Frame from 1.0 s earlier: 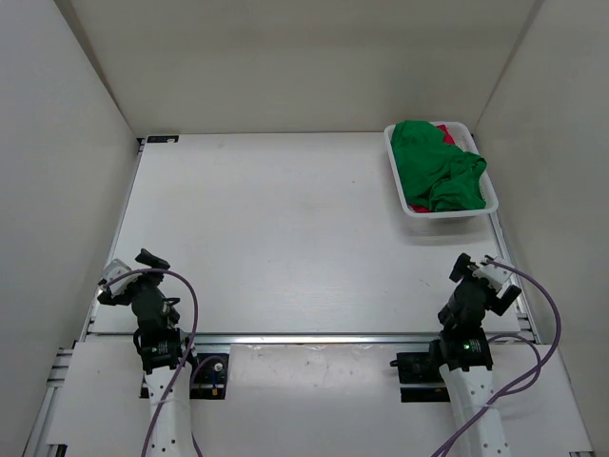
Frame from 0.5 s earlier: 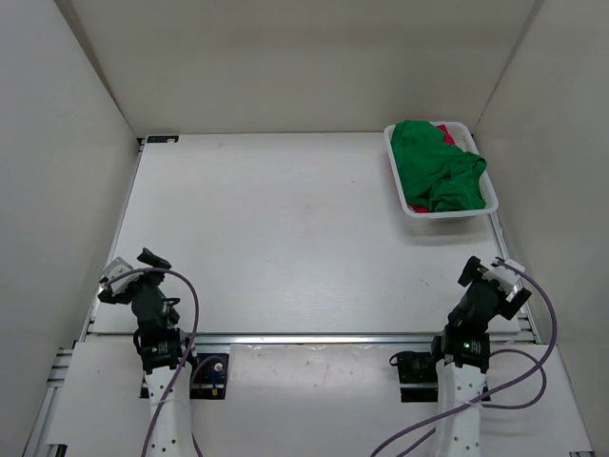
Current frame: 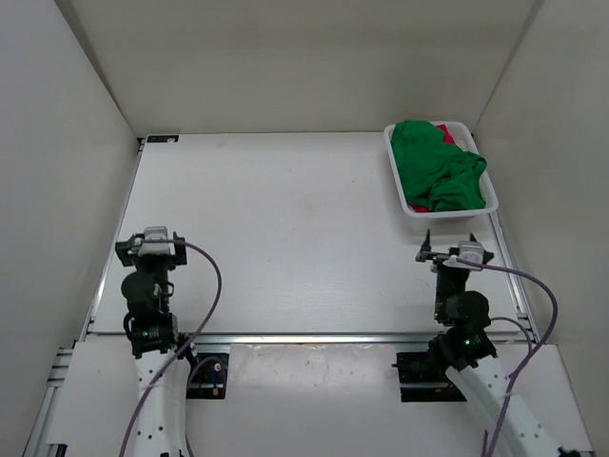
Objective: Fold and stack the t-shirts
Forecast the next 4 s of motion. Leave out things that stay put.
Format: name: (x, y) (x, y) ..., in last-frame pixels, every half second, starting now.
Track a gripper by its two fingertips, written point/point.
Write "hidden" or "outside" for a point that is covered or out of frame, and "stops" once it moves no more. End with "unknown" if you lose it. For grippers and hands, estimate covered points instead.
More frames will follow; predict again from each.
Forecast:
white basket of t-shirts: (441, 171) (441, 171) (441, 171) (441, 171) (441, 171) (448, 169) (457, 166) stops
robot's left gripper: (136, 233)/(173, 231) (194, 191)/(224, 202) (209, 189)/(237, 198) (227, 203)/(252, 212) (224, 204)/(250, 212) (216, 204)/(241, 210) (213, 206)/(239, 212) (212, 209)/(238, 215) (208, 217)/(234, 221)
robot's right gripper: (431, 229)/(470, 233) (432, 190)/(472, 190) (401, 178)/(434, 173) (408, 172)/(441, 165) (390, 190)/(413, 187) (402, 194)/(405, 194) (405, 186)/(417, 186) (423, 155)/(444, 155) (446, 180)/(469, 188)

